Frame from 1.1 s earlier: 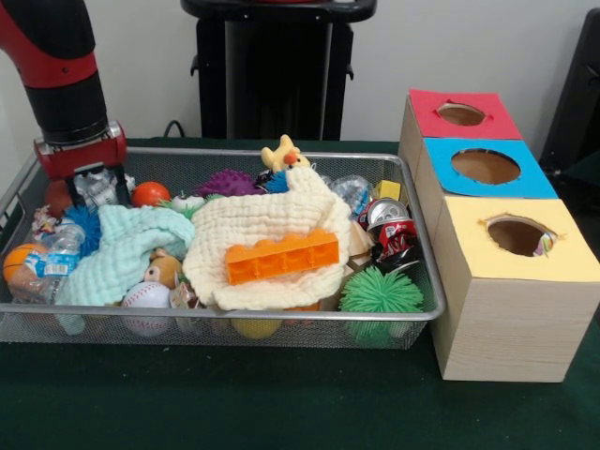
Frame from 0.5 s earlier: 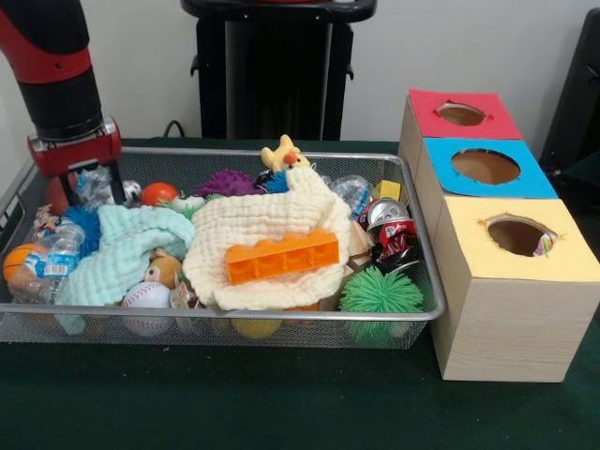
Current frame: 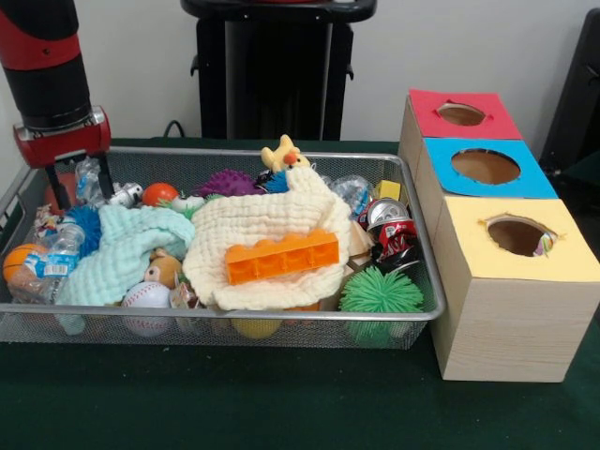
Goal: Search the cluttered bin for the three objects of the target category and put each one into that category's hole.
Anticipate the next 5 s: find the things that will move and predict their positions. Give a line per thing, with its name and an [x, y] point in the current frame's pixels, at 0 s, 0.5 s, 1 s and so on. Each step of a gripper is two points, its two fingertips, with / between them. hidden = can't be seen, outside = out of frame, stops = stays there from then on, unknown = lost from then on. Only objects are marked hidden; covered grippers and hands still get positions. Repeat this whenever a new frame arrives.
blue spiky toy with eye: [79, 232] [79, 232] [79, 234] [81, 235] [80, 236] [79, 237] [73, 238] [65, 226] [82, 198] [136, 176] [191, 158]
plastic bottle with blue label: [49, 266] [49, 266] [49, 267] [51, 265] [50, 266] [50, 266] [46, 268] [42, 270] [9, 291] stops
crushed clear plastic bottle: [90, 183] [94, 173] [93, 174] [96, 172] [97, 172] [97, 173] [97, 176] stops
small orange basketball: [27, 265] [27, 265] [27, 265] [27, 265] [27, 265] [27, 265] [25, 268] [19, 277] [30, 267] stops
gripper: [99, 199]/[67, 209] [72, 211]/[38, 219] [66, 233]/[33, 242] [71, 242]/[39, 251] [66, 250]/[43, 256] [52, 258]/[52, 258] [46, 243]/[46, 243] [45, 206]/[45, 206] [58, 176]/[58, 176] [121, 156]/[121, 156] [187, 133]/[171, 139]

